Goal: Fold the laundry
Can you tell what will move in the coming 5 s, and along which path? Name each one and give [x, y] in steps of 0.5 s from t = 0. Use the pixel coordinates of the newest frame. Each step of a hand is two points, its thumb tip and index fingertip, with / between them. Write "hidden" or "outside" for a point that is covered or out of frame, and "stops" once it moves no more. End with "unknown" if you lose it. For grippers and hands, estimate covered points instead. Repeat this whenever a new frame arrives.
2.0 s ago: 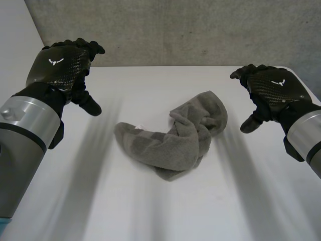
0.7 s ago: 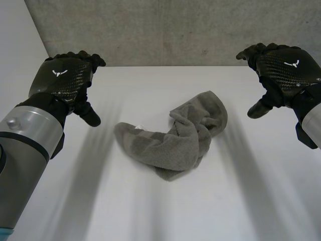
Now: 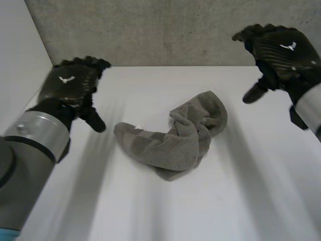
gray towel: [178, 137] [178, 137] [171, 101] [174, 140] [176, 156] [176, 156] [176, 156] [177, 156] [178, 156] [179, 156] [148, 141]
left hand: [102, 130]/[109, 65] [160, 182]/[166, 143] [128, 95]/[131, 78] [122, 110]/[128, 72] [125, 122]/[132, 80] [134, 131]/[141, 98] [141, 139]/[148, 113] [144, 136]/[150, 114] [147, 134]/[152, 114] [123, 133]/[129, 115] [95, 92]/[102, 74]
right hand: [246, 101]/[234, 38] [207, 135]/[185, 100] [217, 72]/[208, 60] [217, 112]/[200, 75] [223, 136]/[202, 93] [231, 150]/[212, 112] [234, 161]/[216, 128] [230, 161]/[213, 128] [227, 162]/[210, 129] [196, 138]/[178, 99] [177, 141]/[168, 119]

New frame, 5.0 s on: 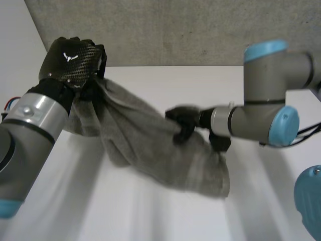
gray towel: [148, 141] [148, 70] [170, 131] [171, 135] [171, 135] [171, 134] stops
left hand: [95, 92]/[102, 74] [104, 50]/[109, 34] [109, 131]/[119, 109] [108, 135]/[119, 112] [106, 133]/[117, 110] [100, 137]/[112, 110] [88, 147]/[103, 110] [104, 173]/[118, 133] [107, 175]/[120, 143] [108, 178]/[122, 149] [109, 161]/[119, 145]
right hand: [177, 141]/[168, 119] [207, 88]/[196, 74] [222, 150]/[204, 107] [228, 169]/[210, 136] [244, 157]/[232, 139] [261, 142]/[248, 132] [297, 116]/[283, 107] [293, 126]/[277, 115] [290, 130]/[275, 119] [289, 133]/[274, 122] [289, 133]/[274, 122]

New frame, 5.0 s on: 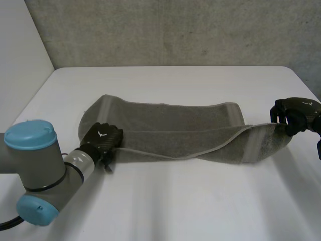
gray towel: [173, 133] [173, 84] [159, 128] [161, 122] [164, 117] [173, 134] [169, 142] [170, 136] [170, 136] [173, 136] [177, 139]
left hand: [109, 161]/[119, 145] [54, 74]/[65, 50] [78, 111]/[86, 100] [80, 122]/[88, 111] [82, 133]/[91, 123] [58, 142]/[72, 125] [80, 132]/[94, 112] [94, 125]/[112, 91] [91, 140]/[112, 96] [93, 140]/[113, 97] [113, 144]/[133, 100]
right hand: [289, 133]/[274, 122] [313, 57]/[308, 44] [259, 122]/[244, 113] [252, 136]/[238, 126] [245, 149]/[232, 138] [301, 142]/[285, 129] [278, 129]/[264, 110] [255, 117]/[243, 84] [270, 163]/[256, 136] [284, 146]/[275, 134] [271, 157]/[259, 137]

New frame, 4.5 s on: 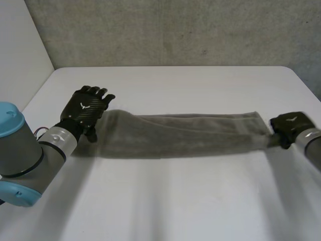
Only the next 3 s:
gray towel: [173, 136] [177, 139] [181, 143] [185, 146] [173, 143] [168, 146] [169, 147]
left hand: [93, 140]/[113, 97] [113, 144]/[133, 100] [133, 147]/[152, 103] [152, 151]/[172, 105] [115, 117]/[127, 62] [90, 105]/[97, 47] [137, 147]/[148, 97]
right hand: [284, 146]/[275, 134] [271, 157]/[259, 137] [258, 167]/[243, 140] [245, 178]/[227, 144] [174, 168]/[161, 146] [147, 143]/[125, 110] [179, 161]/[161, 124]

